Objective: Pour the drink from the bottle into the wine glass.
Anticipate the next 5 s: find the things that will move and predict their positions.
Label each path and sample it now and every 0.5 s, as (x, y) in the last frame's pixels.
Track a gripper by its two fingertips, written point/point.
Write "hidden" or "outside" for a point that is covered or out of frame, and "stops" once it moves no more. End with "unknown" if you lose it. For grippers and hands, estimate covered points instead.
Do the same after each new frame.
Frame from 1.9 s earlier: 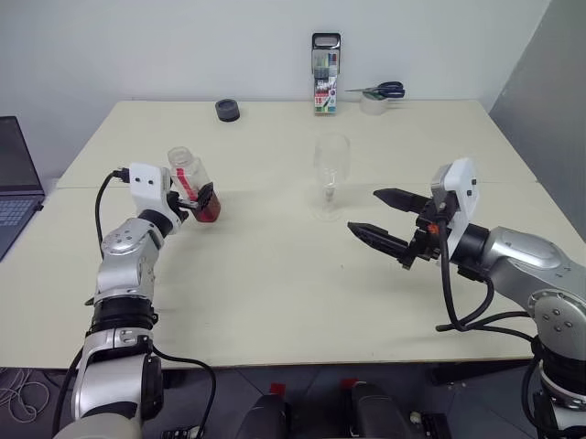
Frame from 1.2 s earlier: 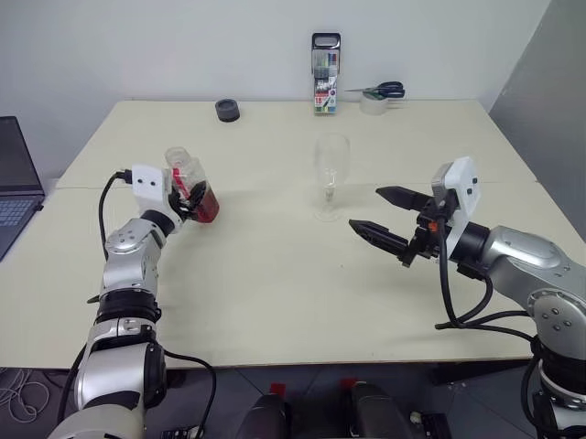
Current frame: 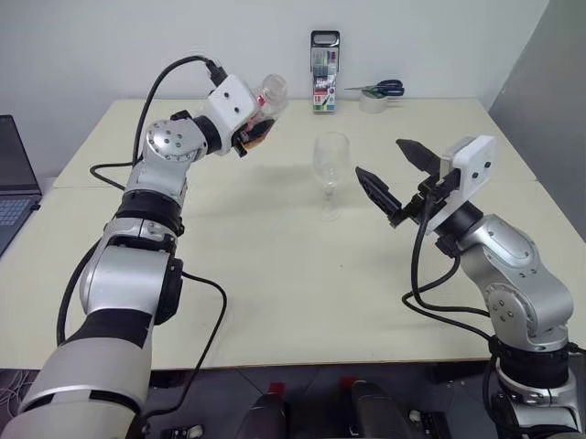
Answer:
clear plastic drink bottle with red label: (260, 112) (273, 108) (281, 108) (289, 108) (289, 107) (288, 104) (288, 102) (287, 101) (286, 99) (284, 96) (283, 93)
left gripper: (274, 120)/(251, 101) (287, 119)/(269, 96) (290, 119)/(277, 93) (293, 119)/(285, 91) (290, 118)/(287, 89) (288, 115)/(287, 87) (286, 114)/(288, 87) (284, 113)/(288, 86) (282, 112)/(288, 85) (280, 108)/(287, 82) (279, 105)/(287, 79)

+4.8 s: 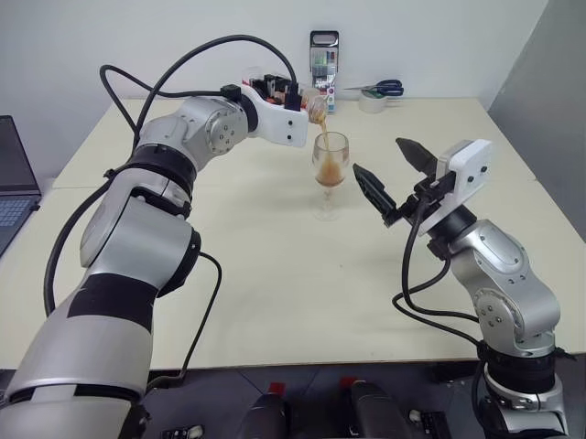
clear plastic drink bottle with red label: (283, 94) (282, 90) (281, 86) (282, 84) (284, 85) (285, 85) (288, 86) (289, 80) (265, 69) (196, 134) (187, 170)
left gripper: (279, 107)/(287, 80) (279, 103)/(287, 76) (278, 99)/(287, 72) (278, 97)/(287, 70) (280, 97)/(289, 71) (282, 98)/(291, 71) (286, 97)/(290, 70) (294, 89)/(282, 62) (277, 74)/(248, 62) (208, 131)/(178, 129) (198, 165)/(170, 165)
right gripper: (353, 165)/(396, 139) (353, 167)/(395, 142) (353, 170)/(395, 145) (353, 172)/(394, 147) (353, 173)/(394, 147) (353, 173)/(394, 148) (352, 174)/(394, 148) (350, 175)/(391, 149) (342, 184)/(379, 152) (336, 211)/(367, 172) (336, 222)/(365, 183)

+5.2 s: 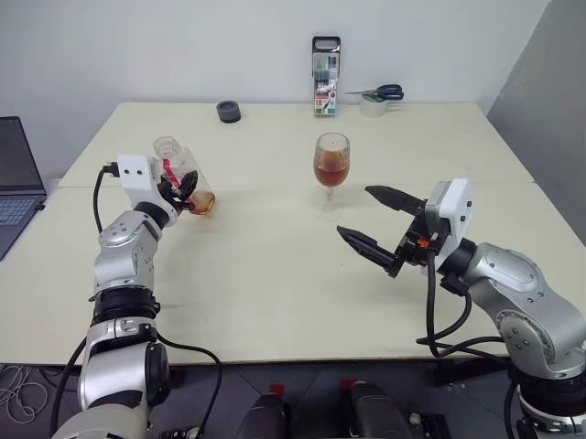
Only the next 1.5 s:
clear plastic drink bottle with red label: (185, 177) (191, 183) stops
left gripper: (196, 171)/(168, 171) (202, 179)/(174, 178) (211, 182)/(172, 179) (209, 199)/(167, 195)
right gripper: (337, 227)/(365, 188) (338, 228)/(366, 190) (339, 230)/(367, 192) (362, 236)/(394, 204)

